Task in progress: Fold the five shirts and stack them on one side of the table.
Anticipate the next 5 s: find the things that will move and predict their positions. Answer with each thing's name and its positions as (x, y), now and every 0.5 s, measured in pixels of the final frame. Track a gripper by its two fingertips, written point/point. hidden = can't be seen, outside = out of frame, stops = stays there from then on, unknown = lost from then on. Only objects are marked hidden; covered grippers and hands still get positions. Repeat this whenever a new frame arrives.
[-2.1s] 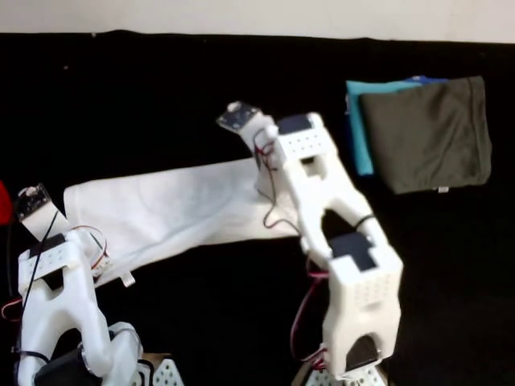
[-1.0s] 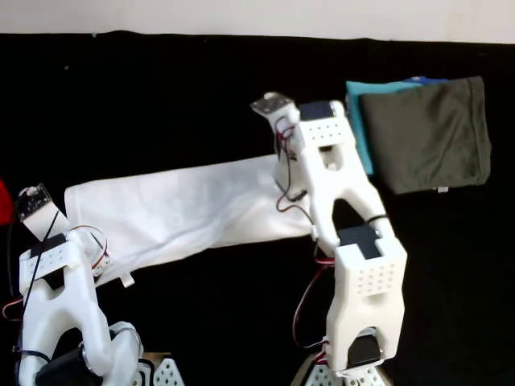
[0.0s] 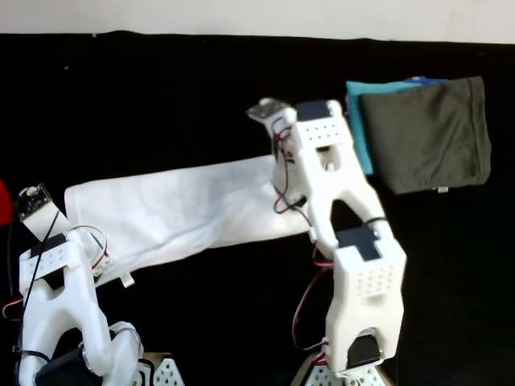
white shirt: (189, 213) (189, 213) (189, 213) (189, 213) (189, 213) (189, 213) (189, 213) (177, 214) (132, 217) (145, 215) (168, 213)
left gripper: (87, 272)/(82, 275) (87, 272)/(82, 275) (87, 272)/(82, 275) (87, 268)/(79, 273) (86, 252)/(66, 260) (85, 235)/(53, 248) (88, 236)/(63, 248) (73, 235)/(57, 243) (19, 224)/(13, 227) (69, 192)/(62, 195) (139, 194)/(132, 195)
right gripper: (299, 203)/(306, 200) (308, 209)/(314, 205) (268, 212)/(274, 208) (247, 203)/(253, 199) (267, 187)/(273, 182) (286, 170)/(293, 166) (351, 170)/(359, 166) (399, 185)/(407, 181) (383, 235)/(390, 233) (387, 285)/(395, 285) (389, 284)/(396, 284)

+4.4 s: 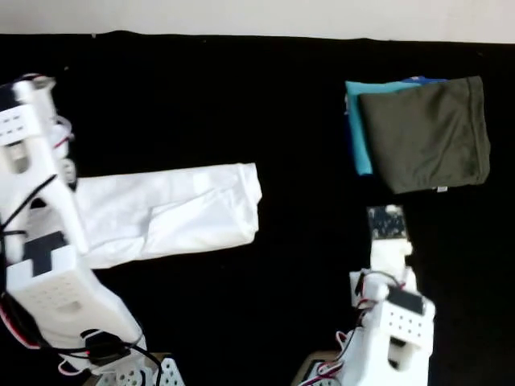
white shirt: (140, 216) (163, 213) (187, 211) (205, 210) (206, 211) stops
left gripper: (55, 191)/(48, 195) (125, 194)/(118, 195) (195, 196)/(189, 195) (246, 194)/(237, 191) (220, 175)/(196, 171) (245, 207)/(227, 199) (254, 215)/(233, 204) (216, 216)/(198, 207) (240, 234)/(224, 225) (244, 244)/(229, 235) (237, 221)/(225, 215)

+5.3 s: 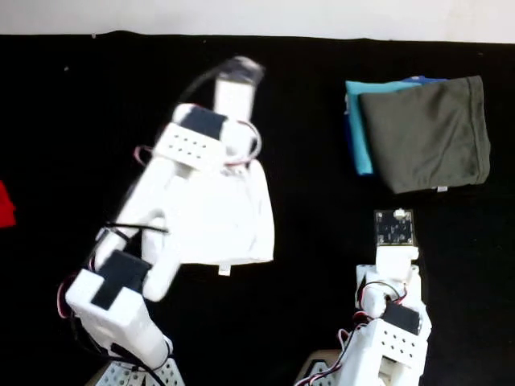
left gripper: (224, 177)/(214, 175) (253, 203)/(244, 199) (216, 194)/(208, 192) (179, 184)/(171, 184) (142, 175)/(135, 177) (140, 227)/(132, 228) (132, 242)/(124, 243) (111, 248)/(104, 251) (90, 273)/(84, 276) (85, 278)/(79, 282) (85, 279)/(79, 282)
right gripper: (392, 283)/(399, 283) (392, 283)/(399, 283) (392, 283)/(399, 283) (392, 283)/(399, 283) (392, 283)/(399, 283) (392, 283)/(399, 283) (390, 285)/(398, 285) (372, 261)/(379, 260) (342, 218)/(350, 216) (278, 193)/(299, 192) (244, 192)/(276, 192)

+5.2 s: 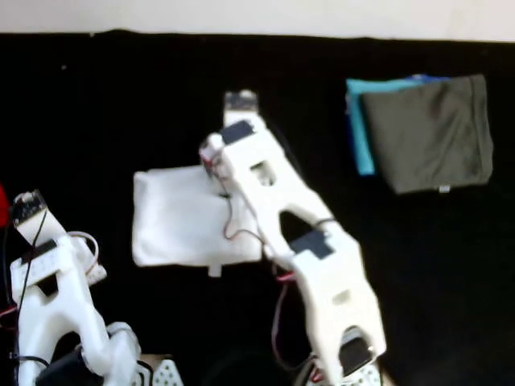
white shirt: (199, 213) (228, 207) (262, 194) (320, 155) (386, 127) (406, 130) (431, 129) (433, 140) stops
right gripper: (237, 195)/(272, 195) (270, 190)/(290, 189) (309, 175)/(317, 174) (370, 123)/(377, 123) (422, 96)/(429, 97) (460, 104)/(467, 105) (489, 106)/(499, 107) (487, 106)/(507, 108) (483, 91)/(504, 94) (457, 85)/(474, 89) (416, 131)/(427, 133)

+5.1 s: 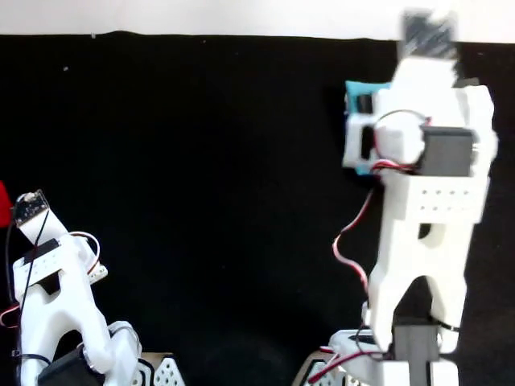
red shirt: (4, 206) (4, 206) (4, 206) (4, 206) (13, 214) (22, 221) (31, 229) (87, 262) (86, 259) (86, 255) (86, 254)
left gripper: (86, 277)/(80, 281) (86, 277)/(80, 281) outside outside outside outside (53, 193)/(44, 195) (142, 259)/(97, 259) (106, 286)/(60, 288) (85, 248)/(69, 249) (101, 189)/(90, 190)
right gripper: (407, 142)/(417, 144) (339, 256)/(347, 253) (336, 263)/(344, 261) (334, 271)/(342, 269) stops

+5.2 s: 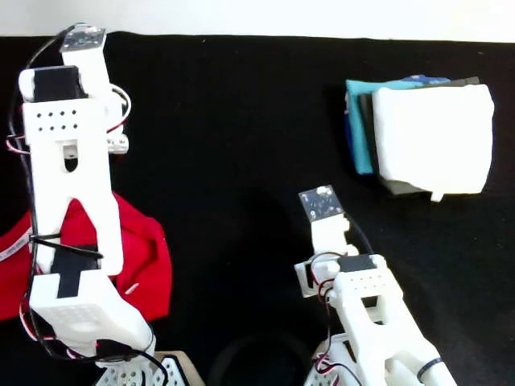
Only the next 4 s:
red shirt: (86, 254) (86, 254) (86, 254) (86, 254) (86, 254) (88, 254) (89, 252) (94, 238) (132, 201)
left gripper: (107, 165)/(98, 166) (128, 232)/(100, 229) (149, 299)/(103, 291) (116, 281)/(97, 279) (100, 235)/(76, 237) (88, 249)/(52, 254) (79, 264)/(42, 270) (97, 215)/(86, 219) (161, 166)/(151, 166)

